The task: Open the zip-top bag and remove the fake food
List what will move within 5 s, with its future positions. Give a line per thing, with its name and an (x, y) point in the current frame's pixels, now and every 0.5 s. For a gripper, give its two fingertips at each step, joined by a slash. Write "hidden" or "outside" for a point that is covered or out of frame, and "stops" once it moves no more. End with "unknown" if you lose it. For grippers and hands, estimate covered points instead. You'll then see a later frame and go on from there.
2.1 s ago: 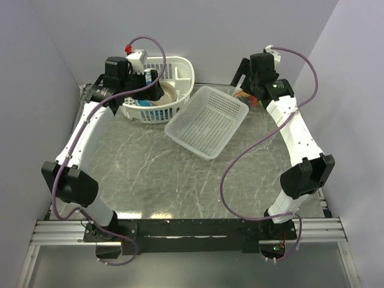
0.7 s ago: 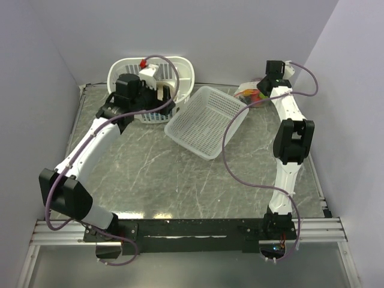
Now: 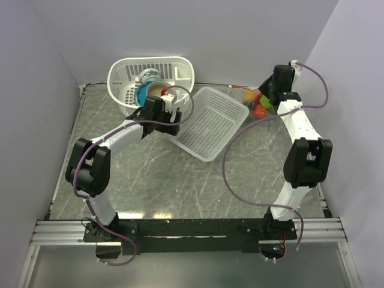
clear zip-top bag of fake food with orange zipper: (253, 101) (254, 92) (241, 104) (239, 114) (239, 119) (239, 125) (234, 121) (212, 104) (147, 130) (133, 148) (145, 144)
white rectangular perforated basket: (208, 124) (209, 134) (213, 146) (209, 150) (207, 156) (205, 162) (204, 164) (202, 166) stops
green fake fruit: (266, 102) (268, 92) (253, 104) hidden hidden (253, 130) (246, 127) (226, 106) (160, 127) (141, 142) (155, 139)
small fake orange: hidden (273, 101) hidden hidden hidden hidden hidden (253, 112) hidden (152, 141) (163, 137)
robot's left gripper: (163, 125)/(179, 130) (171, 146)/(183, 152) (177, 183)/(178, 192) (175, 182)/(172, 196) (169, 144)/(182, 155) (177, 150)/(183, 154) (169, 160)/(180, 169) (104, 103)/(125, 113) (63, 125)/(81, 128) (91, 140)/(109, 151) (106, 141)/(118, 154)
robot's right gripper: (262, 87)/(262, 87) (265, 77)/(265, 77) (248, 90)/(248, 90) (246, 115)/(246, 115) (246, 114)/(246, 114) (247, 118)/(247, 118) (243, 118)/(243, 118) (221, 77)/(221, 77) (139, 119)/(139, 119) (132, 131)/(132, 131) (150, 127)/(150, 127)

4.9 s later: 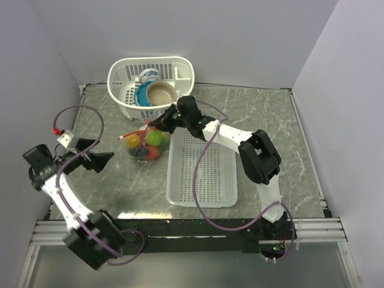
clear zip-top bag of fake food with orange zipper: (144, 143) (148, 144) (150, 143) (150, 143) (147, 145) (141, 146) (140, 142) (149, 153) stops
green fake fruit: (154, 138) (158, 142) (160, 140) (161, 140) (157, 143) (152, 146) (154, 144) (161, 151) stops
small fake orange: (163, 137) hidden hidden hidden (161, 137) (155, 138) hidden hidden hidden hidden hidden
robot's left gripper: (99, 141)/(113, 152) (131, 143)/(136, 160) (130, 138)/(135, 157) (132, 141)/(134, 147) (129, 139)/(129, 139) (121, 134)/(121, 134) (131, 122)/(131, 122) (145, 142)/(145, 142) (143, 145)/(143, 145) stops
robot's right gripper: (149, 125)/(149, 125) (154, 128)/(154, 128) (155, 127)/(155, 127) (155, 127)/(155, 127) (154, 127)/(155, 128) (157, 113)/(172, 102) (144, 131)/(150, 111) (138, 129)/(139, 119) (142, 138)/(141, 126) (142, 141)/(140, 130) (139, 136)/(137, 129)

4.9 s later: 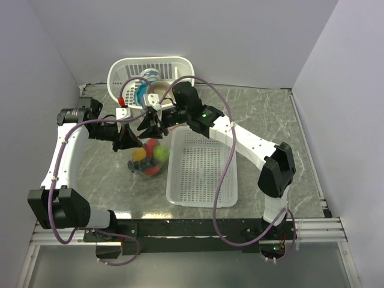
robot's right gripper: (139, 137)/(137, 130) (142, 137)/(140, 127) (141, 138)/(139, 127) (140, 137)/(140, 133) (141, 133)/(141, 130) (152, 134)/(150, 117) (151, 147)/(146, 132) (144, 142)/(140, 129) (140, 140)/(138, 133) stops

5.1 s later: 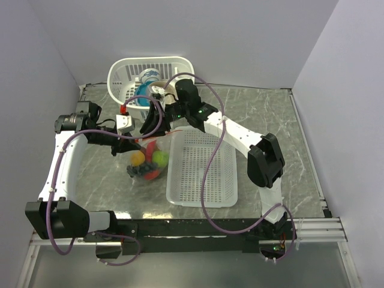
clear zip-top bag of fake food with orange zipper: (149, 157) (149, 156) (149, 156) (149, 156) (147, 155) (132, 150) (123, 147) (118, 145) (117, 137) (129, 157) (124, 167)
green fake fruit: (160, 159) (160, 158) (160, 158) (160, 158) (157, 158) (142, 156) (133, 154) (127, 152) (121, 144) (129, 156) (140, 163)
dark red fake fruit: hidden hidden hidden hidden hidden (127, 145) (119, 143) (115, 141) hidden hidden (125, 160)
robot's left gripper: (141, 148)/(141, 148) (141, 147)/(141, 147) (142, 147)/(142, 147) (141, 146)/(141, 146) (138, 146)/(138, 146) (118, 132)/(118, 132) (104, 129)/(104, 129) (101, 127)/(101, 127) (106, 129)/(107, 130) (105, 141)/(115, 158) (91, 134)/(102, 145)
robot's right gripper: (141, 138)/(139, 133) (142, 140)/(139, 133) (140, 142)/(138, 136) (139, 139)/(139, 139) (140, 138)/(140, 138) (151, 131)/(151, 131) (160, 126)/(160, 126) (160, 126)/(160, 126) (153, 135)/(153, 135) (147, 152)/(156, 137) (152, 179)/(153, 178)

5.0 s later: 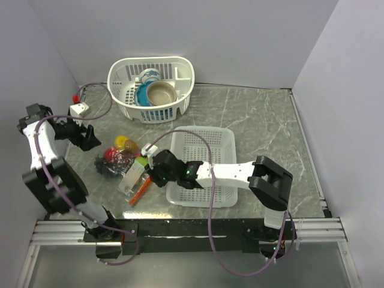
green fake fruit: (140, 163) (138, 164) (140, 162) hidden hidden hidden hidden hidden hidden hidden (196, 163)
small fake orange: hidden hidden (136, 175) (134, 177) hidden (131, 176) (131, 178) (131, 180) (132, 182) stops
dark red fake fruit: (125, 160) (123, 160) (124, 162) hidden hidden hidden hidden hidden (131, 169) stops
robot's left gripper: (88, 131)/(101, 142) (102, 142)/(112, 151) (111, 148)/(114, 150) (110, 149)/(110, 149) (102, 157)/(102, 157) (102, 158)/(102, 158) (106, 158)/(106, 158) stops
robot's right gripper: (151, 178)/(153, 177) (148, 179)/(150, 177) (146, 179)/(151, 174) (141, 174)/(158, 161) (131, 179)/(149, 166) (140, 170)/(156, 160) (132, 169)/(147, 159) (137, 171)/(149, 163) (159, 156)/(173, 150) (183, 153)/(203, 147) (146, 181)/(155, 172)

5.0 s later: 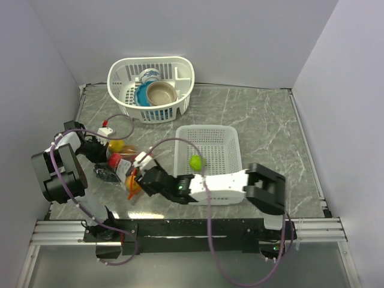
green fake fruit: (196, 163) (194, 164) (191, 164) (192, 167) hidden (190, 172) (191, 170) (191, 169) (191, 169) (191, 168) (193, 166)
small fake orange: (133, 183) hidden hidden hidden (163, 155) (210, 152) (212, 156) (206, 151) (204, 155) (199, 158) (198, 158)
dark red fake fruit: (130, 169) hidden hidden hidden (131, 175) (133, 178) (133, 180) hidden hidden hidden (154, 154)
robot's left gripper: (107, 161)/(107, 161) (107, 161)/(107, 161) (106, 160)/(106, 160) (106, 161)/(106, 161) (103, 160)/(103, 160) (107, 160)/(107, 160) (108, 159)/(108, 159) (109, 157)/(109, 157) (111, 161)/(111, 161) (110, 161)/(110, 161) (104, 143)/(104, 143)
robot's right gripper: (145, 182)/(154, 173) (130, 185)/(144, 169) (125, 191)/(137, 175) (130, 189)/(139, 179) (158, 163)/(170, 155) (184, 156)/(204, 149) (145, 186)/(150, 180) (128, 186)/(140, 174) (123, 187)/(137, 174) (130, 185)/(143, 173) (159, 157)/(176, 149)

